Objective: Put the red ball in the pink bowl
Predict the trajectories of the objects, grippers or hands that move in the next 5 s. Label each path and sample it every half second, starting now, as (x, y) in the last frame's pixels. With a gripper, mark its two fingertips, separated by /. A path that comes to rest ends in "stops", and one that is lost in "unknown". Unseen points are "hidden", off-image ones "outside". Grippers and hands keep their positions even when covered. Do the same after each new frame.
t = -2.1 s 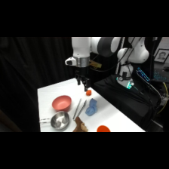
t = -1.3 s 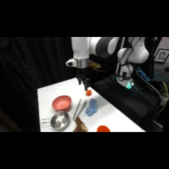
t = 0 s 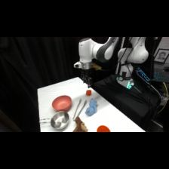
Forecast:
red ball: (89, 93) (89, 93) (89, 93) (89, 93) (89, 93) (89, 93) (89, 93) (89, 93) (88, 91) (87, 88) (84, 85)
gripper: (84, 83)/(89, 87) (85, 82)/(89, 86) (86, 83)/(90, 88) (86, 86)/(89, 90) (86, 88)/(90, 92) (87, 89)/(90, 94) (87, 90)/(90, 95) (87, 93)/(88, 94) (87, 92)/(88, 92) (87, 88)/(87, 89) (83, 86)/(84, 86)

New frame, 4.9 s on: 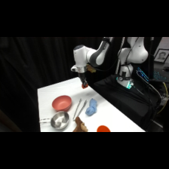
red ball: (85, 86) (79, 84) (73, 85) (67, 87) (64, 90) (60, 94) (60, 98) (61, 101) (61, 102) (61, 104) (61, 104)
gripper: (84, 86)/(84, 86) (78, 84)/(79, 84) (72, 85)/(73, 85) (66, 87)/(66, 88) (62, 91)/(62, 91) (59, 95)/(59, 95) (59, 99)/(59, 99) (60, 101)/(60, 102) (60, 101)/(61, 104) (58, 97)/(60, 103) (58, 90)/(59, 97)

